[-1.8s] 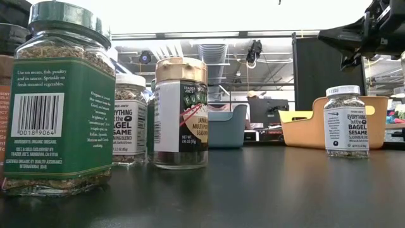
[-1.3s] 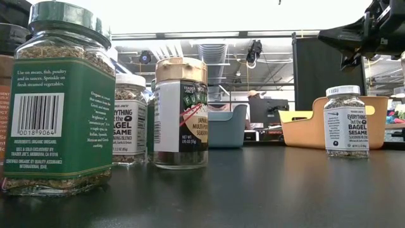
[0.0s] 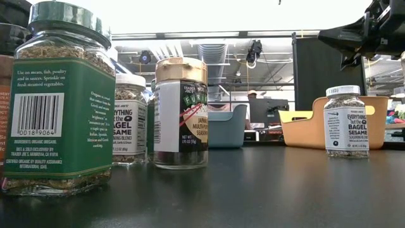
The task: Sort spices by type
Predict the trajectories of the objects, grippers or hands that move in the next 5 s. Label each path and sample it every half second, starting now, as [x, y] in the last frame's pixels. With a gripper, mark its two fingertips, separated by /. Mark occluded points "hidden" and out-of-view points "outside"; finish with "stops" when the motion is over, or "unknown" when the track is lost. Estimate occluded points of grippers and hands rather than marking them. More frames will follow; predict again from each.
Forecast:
left gripper: outside outside outside outside outside outside outside [134, 16]/[130, 17] [160, 49]/[154, 50] [161, 79]/[146, 78] [168, 87]/[151, 87]
right gripper: [320, 33]/[318, 38] [320, 33]/[318, 38] [320, 33]/[318, 38] [320, 33]/[318, 38] [319, 29]/[317, 34] [318, 26]/[316, 30] [315, 25]/[314, 30] [312, 29]/[311, 34] [312, 32]/[311, 36] stops

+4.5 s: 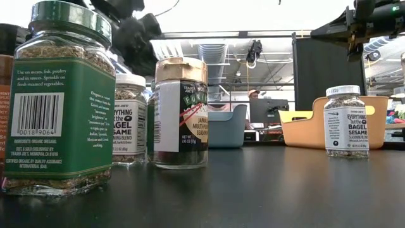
left gripper: [161, 79]/[146, 78] [168, 87]/[151, 87] [175, 95]/[157, 95] [180, 100]/[163, 100] [181, 101]/[168, 101] [182, 100]/[169, 100] [181, 61]/[171, 61] [189, 63]/[179, 63] [186, 78]/[175, 78] [182, 88]/[173, 88] [180, 92]/[171, 92]
right gripper: [312, 32]/[311, 37] [312, 34]/[310, 39] [311, 35]/[310, 40] [311, 36]/[310, 40] [311, 36]/[310, 41] [311, 36]/[310, 41] [311, 37]/[310, 42] [311, 39]/[310, 43] [311, 40]/[311, 46] stops

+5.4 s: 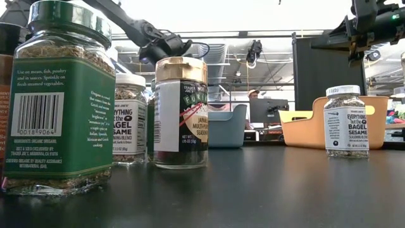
left gripper: [179, 94]/[170, 94] [177, 92]/[168, 93] [175, 93]/[165, 94] [174, 96]/[164, 98] [173, 98]/[164, 99] [172, 100]/[163, 101] [174, 99]/[164, 100] [175, 100]/[164, 101] [176, 101]/[163, 102] [178, 101]/[162, 103] [180, 93]/[163, 95]

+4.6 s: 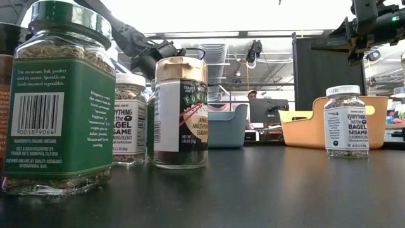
left gripper: [178, 101]/[161, 103] [180, 91]/[163, 92] [177, 87]/[159, 89] [173, 88]/[157, 90] [171, 89]/[155, 91] [170, 93]/[155, 95] [169, 95]/[154, 97] [170, 95]/[155, 97] [177, 80]/[164, 81] [187, 42]/[177, 42] [174, 9]/[167, 11]
right gripper: [311, 41]/[311, 49] [311, 41]/[311, 49] [310, 40]/[310, 46] [309, 43]/[308, 50] [308, 46]/[308, 53] [308, 46]/[308, 53] [308, 46]/[308, 53] [308, 46]/[308, 53] [308, 46]/[308, 53] [308, 44]/[307, 51] [301, 39]/[301, 43]

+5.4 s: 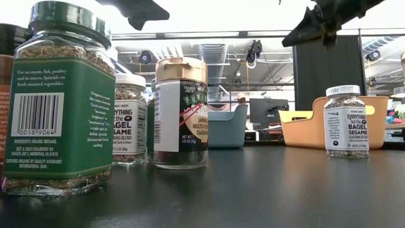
furikake jar with gold lid: [404, 111] [404, 111] [404, 111] [404, 111] [404, 111] [404, 111] [404, 111] [404, 111] [404, 111] [380, 58] [299, 16]
left gripper: [170, 15]/[164, 17] [157, 13]/[152, 15] [153, 11]/[148, 13] [150, 9]/[146, 11] [150, 9]/[146, 11] [150, 9]/[146, 11] [150, 9]/[146, 11] [151, 9]/[146, 10] [151, 8]/[146, 10] [151, 9]/[147, 11] [155, 11]/[150, 12]
right gripper: [283, 41]/[283, 46] [292, 27]/[295, 30] [331, 26]/[340, 25] [378, 28]/[394, 23] [395, 39]/[404, 33] [403, 49]/[404, 43] [400, 70]/[404, 65] [401, 82]/[404, 79] [404, 92]/[404, 89] [361, 42]/[390, 38] [289, 0]/[320, 3]

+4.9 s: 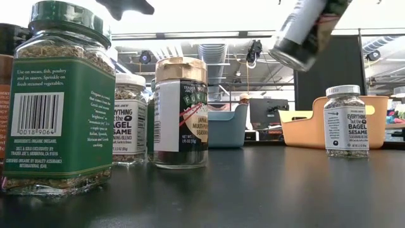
furikake jar with gold lid: [311, 19] [276, 26] [278, 60] [300, 79] [309, 96] [304, 109] [304, 121] [304, 125] [304, 125] [302, 126] [299, 127]
left gripper: [154, 11]/[150, 13] [155, 7]/[151, 9] [155, 3]/[151, 4] [154, 5]/[150, 7] stops
right gripper: [302, 0]/[335, 3] [263, 17]/[290, 21] [265, 56]/[286, 60] [288, 75]/[308, 76] [297, 94]/[316, 93] [293, 106]/[312, 106] [293, 117]/[312, 117] [292, 121]/[314, 121] [289, 118]/[315, 118] [286, 94]/[307, 97] [282, 71]/[300, 75]

